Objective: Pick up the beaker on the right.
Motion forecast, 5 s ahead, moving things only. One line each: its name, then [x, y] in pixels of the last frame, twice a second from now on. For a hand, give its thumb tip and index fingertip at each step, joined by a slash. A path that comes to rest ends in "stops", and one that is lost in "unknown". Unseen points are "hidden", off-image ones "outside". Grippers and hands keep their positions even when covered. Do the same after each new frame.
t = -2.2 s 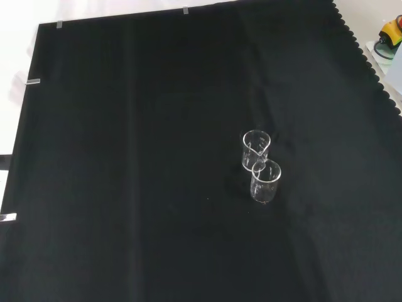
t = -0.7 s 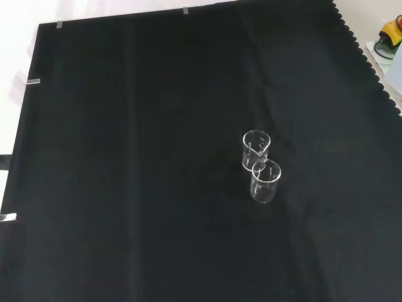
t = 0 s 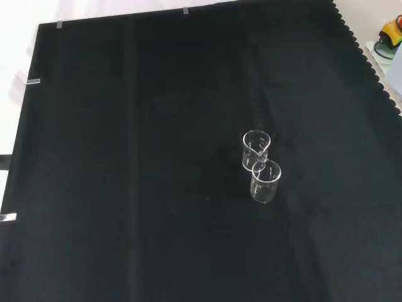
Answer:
white and black robot hand: outside outside outside [269, 4]/[220, 0] [269, 23]/[220, 17] [270, 42]/[219, 33] [271, 60]/[219, 50] [274, 73]/[220, 67] [273, 88]/[221, 85] [274, 97]/[223, 96] [275, 104]/[226, 106]

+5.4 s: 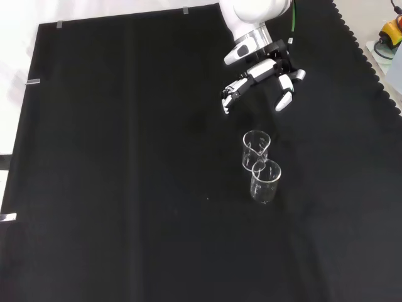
white and black robot hand: [276, 110]/[227, 113] [278, 120]/[229, 123] [280, 124]/[231, 128] [281, 128]/[233, 133] [282, 132]/[233, 136] [282, 136]/[233, 139] [282, 140]/[233, 143] [280, 142]/[231, 146] [278, 145]/[229, 148] [277, 148]/[228, 152] [276, 152]/[227, 155]

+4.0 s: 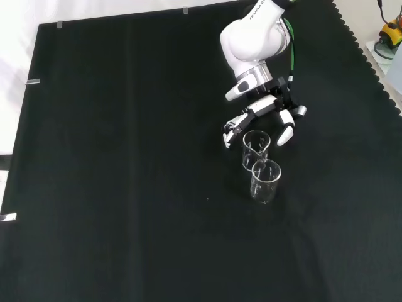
clear glass beaker: [256, 150] [256, 150] [256, 150] [256, 151] [257, 152] [257, 153] [257, 152] [257, 151] [256, 146] [256, 137] [256, 132]
white and black robot hand: [278, 145]/[229, 148] [277, 148]/[228, 152] [276, 152]/[227, 155] [275, 152]/[226, 156] [275, 154]/[228, 158] [276, 156]/[229, 160] [275, 157]/[233, 159] [274, 158]/[238, 158] [274, 153]/[240, 152] [274, 145]/[239, 143] [275, 140]/[239, 137]

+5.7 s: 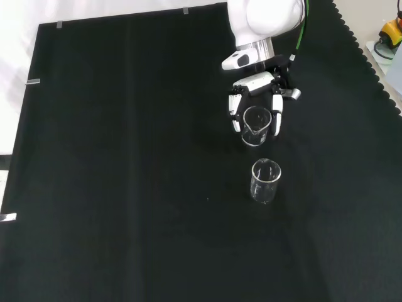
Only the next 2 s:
clear glass beaker: [256, 126] [258, 127] [261, 127] [263, 126] [263, 122]
white and black robot hand: [275, 135]/[239, 131] [278, 137]/[242, 134] [280, 137]/[244, 134] [282, 136]/[246, 134] [283, 132]/[246, 130]

